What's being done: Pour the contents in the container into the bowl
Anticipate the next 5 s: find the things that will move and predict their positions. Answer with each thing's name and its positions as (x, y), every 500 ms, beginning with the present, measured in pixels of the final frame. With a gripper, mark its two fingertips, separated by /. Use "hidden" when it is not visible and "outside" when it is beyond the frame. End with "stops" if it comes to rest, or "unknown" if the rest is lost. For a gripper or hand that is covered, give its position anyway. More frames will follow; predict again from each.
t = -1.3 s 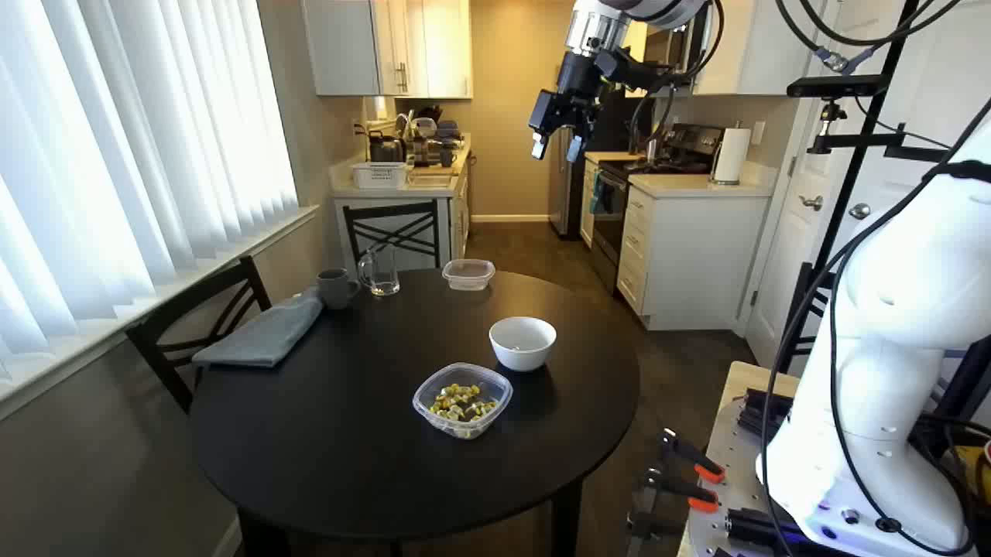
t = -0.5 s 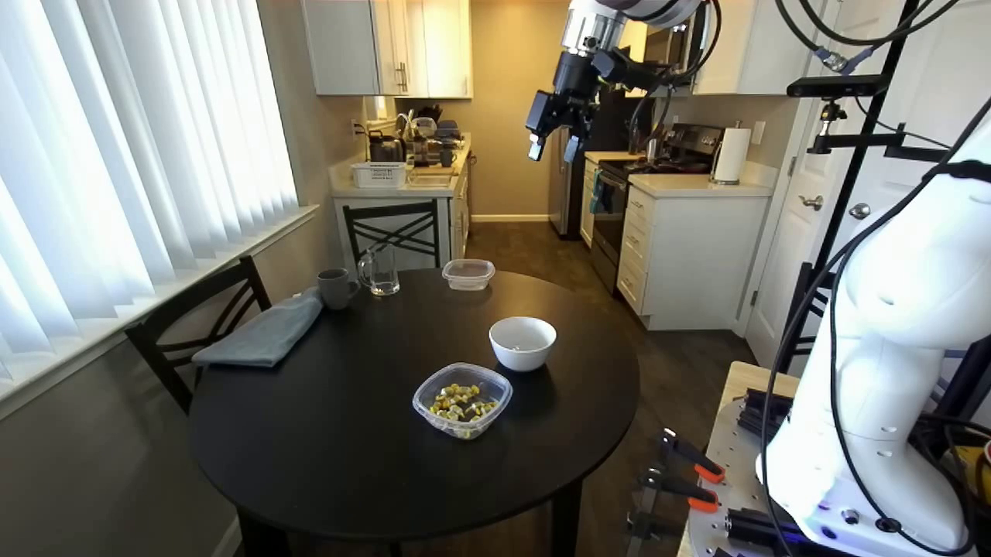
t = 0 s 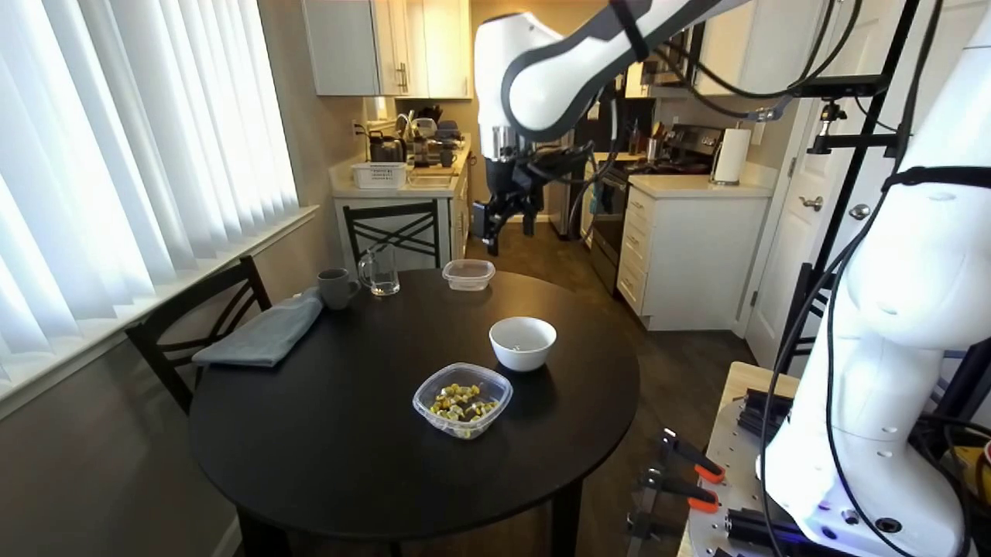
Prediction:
gripper: (528, 234)/(495, 252) (503, 269)/(473, 290) (503, 268)/(472, 289) (518, 293)/(491, 318) (520, 319)/(501, 348) (509, 338)/(499, 368) (503, 351)/(493, 380) (487, 348)/(472, 374) (475, 365)/(457, 390) (473, 369)/(452, 393) (491, 356)/(468, 377)

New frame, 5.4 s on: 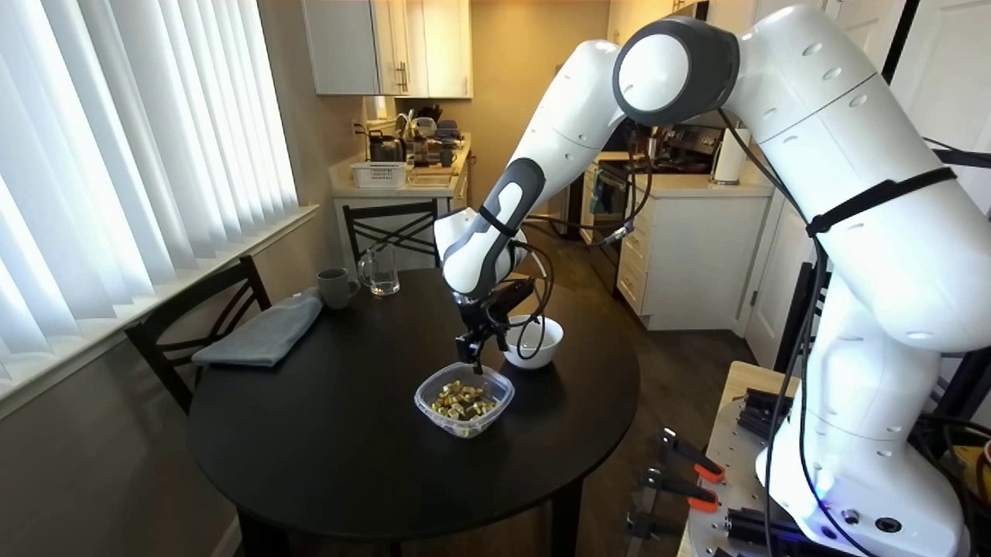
clear plastic container: (465, 399) (465, 399) (465, 400) (463, 400) (460, 392) (461, 384) (463, 373) (478, 337) (492, 302) (518, 285) (539, 278)
gold wrapped candies: (463, 404) (463, 404) (463, 405) (462, 407) (460, 400) (461, 392) (463, 380) (477, 344) (491, 308) (514, 290) (535, 284)
gripper: (503, 351)/(480, 372) (502, 358)/(481, 381) (496, 369)/(484, 383) (490, 376)/(486, 380) (484, 362)/(481, 364) (479, 341)/(476, 344) (481, 333)/(478, 335) (493, 293)/(490, 294) (514, 269)/(511, 270) (538, 258)/(535, 259) (557, 254)/(554, 255)

